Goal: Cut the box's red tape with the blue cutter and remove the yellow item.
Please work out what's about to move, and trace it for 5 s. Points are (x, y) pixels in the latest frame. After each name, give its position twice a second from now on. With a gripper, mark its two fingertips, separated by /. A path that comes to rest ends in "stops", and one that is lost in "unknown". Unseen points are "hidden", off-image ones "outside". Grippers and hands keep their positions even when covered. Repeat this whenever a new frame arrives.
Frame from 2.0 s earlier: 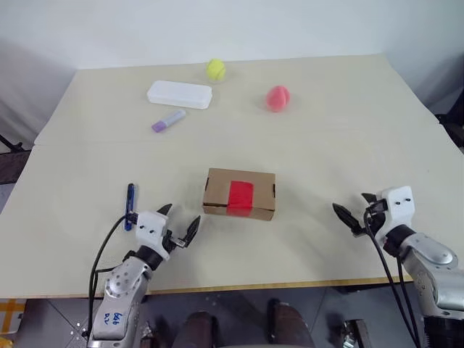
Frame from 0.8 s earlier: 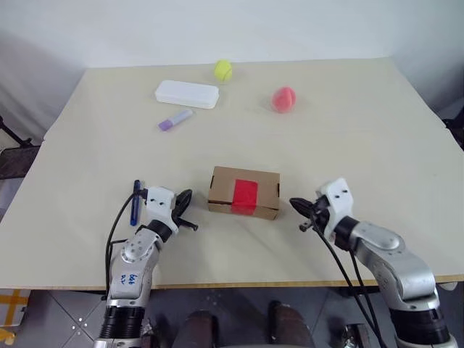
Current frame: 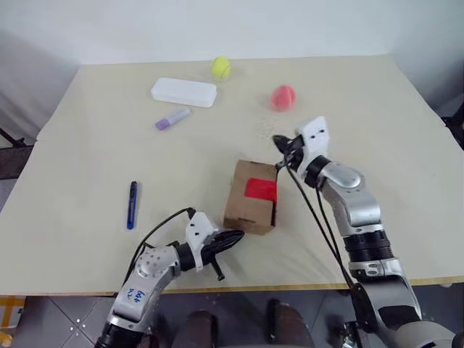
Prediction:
cardboard box with red tape: (251, 196) (249, 196) (258, 199) (262, 204) stops
blue cutter: (132, 205) (128, 207) (128, 207) (128, 207) (128, 207) (126, 208) (123, 208) (121, 209) (119, 210) (122, 209) (125, 208)
left gripper: (243, 231)/(244, 233) (196, 196)/(197, 198) (237, 212)/(238, 215) (246, 222)/(246, 224) (223, 209)/(224, 211) (164, 212)/(177, 215) (80, 227)/(112, 231) (59, 235)/(100, 237) (74, 227)/(118, 226) (81, 225)/(126, 221) (107, 220)/(128, 216)
right gripper: (273, 138)/(275, 136) (301, 199)/(303, 196) (272, 181)/(274, 178) (274, 183)/(276, 181) (315, 161)/(317, 158) (313, 163)/(321, 154) (304, 164)/(320, 146) (299, 166)/(315, 145) (295, 168)/(311, 147) stops

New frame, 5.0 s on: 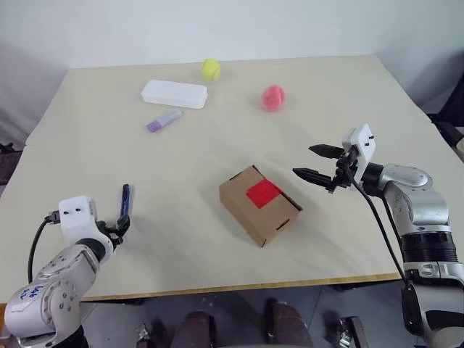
blue cutter: (125, 208) (110, 209) (115, 208) (116, 210) (109, 212) (102, 214) (116, 216) (156, 218) (164, 226) (164, 231) (167, 233)
left gripper: (107, 220)/(128, 216) (107, 221)/(113, 221) (109, 219)/(122, 219) (99, 216)/(138, 216) (98, 219)/(123, 219) (97, 222)/(109, 222) (111, 224)/(116, 225) (145, 226)/(148, 230) (151, 233)/(154, 237) (153, 236)/(161, 251) (155, 229)/(170, 257)
right gripper: (292, 170)/(308, 148) (292, 167)/(308, 146) (292, 167)/(309, 145) (291, 166)/(308, 145) (291, 166)/(308, 145) (291, 167)/(309, 146) (282, 169)/(297, 145) (257, 176)/(268, 143) (250, 181)/(261, 147) stops

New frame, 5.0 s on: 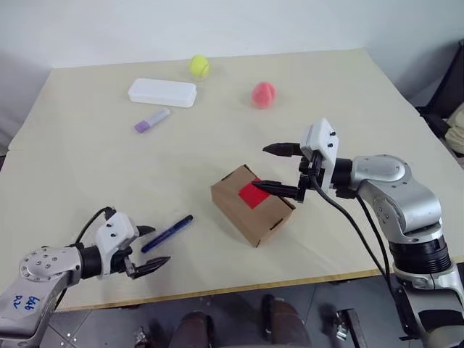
blue cutter: (167, 233) (165, 235) (165, 235) (169, 244) (171, 261) (172, 269) (171, 272) (171, 272) (174, 237) (177, 181) (190, 176)
left gripper: (155, 229)/(170, 257) (152, 234)/(160, 251) (152, 239)/(154, 245) (155, 246)/(157, 252) (157, 261)/(157, 267) (157, 269)/(157, 275) (157, 272)/(157, 279) (158, 271)/(159, 279) (162, 240)/(163, 246) (163, 188)/(166, 195) (181, 178)/(185, 185)
right gripper: (252, 183)/(262, 149) (250, 185)/(260, 151) (248, 187)/(257, 152) (230, 214)/(234, 185) (206, 254)/(203, 239) (201, 262)/(199, 254) (194, 268)/(190, 261) (182, 272)/(179, 266) (192, 233)/(193, 219) (211, 169)/(219, 142) (205, 166)/(212, 143)

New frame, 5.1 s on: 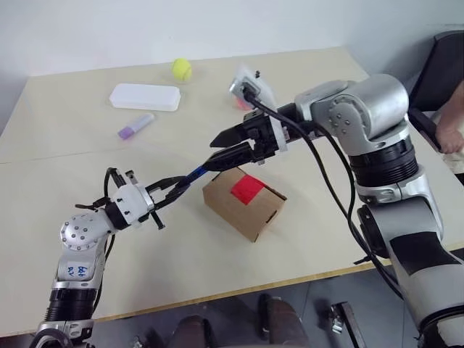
blue cutter: (193, 176) (201, 172) (204, 171) (220, 140) (251, 120) (282, 125) (286, 149) (280, 165) (284, 165) (287, 166) (289, 173)
left gripper: (186, 178)/(189, 185) (192, 174)/(196, 181) (195, 174)/(199, 181) (166, 154)/(183, 178) (178, 167)/(195, 191) (244, 183)/(245, 187) stops
right gripper: (203, 167)/(210, 146) (201, 170)/(207, 157) (207, 167)/(208, 163) (225, 137)/(225, 133) (258, 119)/(258, 114) (289, 127)/(289, 122) (287, 151)/(288, 146) (279, 166)/(280, 160) (283, 166)/(283, 161) (286, 168)/(287, 163) (288, 175)/(289, 170)

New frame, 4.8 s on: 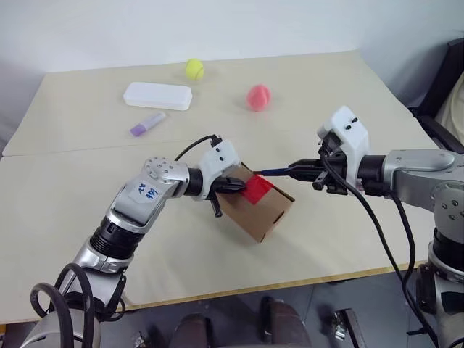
blue cutter: (287, 172) (291, 175) (294, 179) (291, 179) (283, 174) (289, 176) (299, 180) (309, 183) stops
right gripper: (287, 173)/(288, 168) (290, 177)/(292, 172) (294, 181)/(296, 175) (291, 182)/(293, 177) (282, 176)/(284, 171) (289, 179)/(292, 174) (300, 183)/(303, 178) (311, 188)/(315, 182) stops

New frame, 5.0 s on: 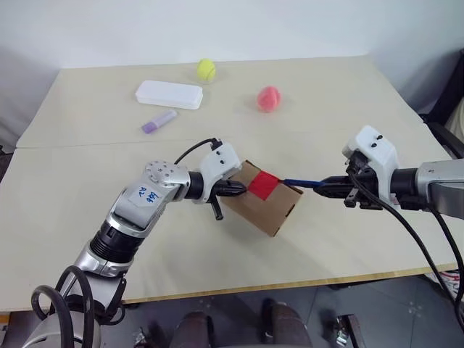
cardboard box with red tape: (261, 198) (260, 196) (260, 196) (261, 196) (261, 196) (261, 196) (259, 195) (256, 191) (261, 192) (258, 192) (254, 191)
blue cutter: (312, 185) (306, 182) (310, 177) (310, 177) (309, 180) (308, 182) (293, 173) (285, 169) (273, 164) (292, 170) (319, 180)
left gripper: (246, 188)/(247, 191) (246, 188)/(247, 191) (246, 188)/(247, 191) (247, 188)/(248, 191) (247, 188)/(248, 191) (246, 188)/(247, 191) (245, 187)/(246, 190) (244, 186)/(245, 189) (249, 186)/(250, 189) (238, 193)/(239, 196) (223, 201)/(224, 205)
right gripper: (313, 189)/(317, 183) (307, 186)/(311, 180) (312, 182)/(316, 176) (311, 182)/(315, 176) (310, 184)/(314, 178) (310, 186)/(313, 181) (293, 177)/(296, 172) (286, 173)/(289, 167) (275, 167)/(278, 162) (293, 162)/(304, 153) (319, 157)/(339, 145)

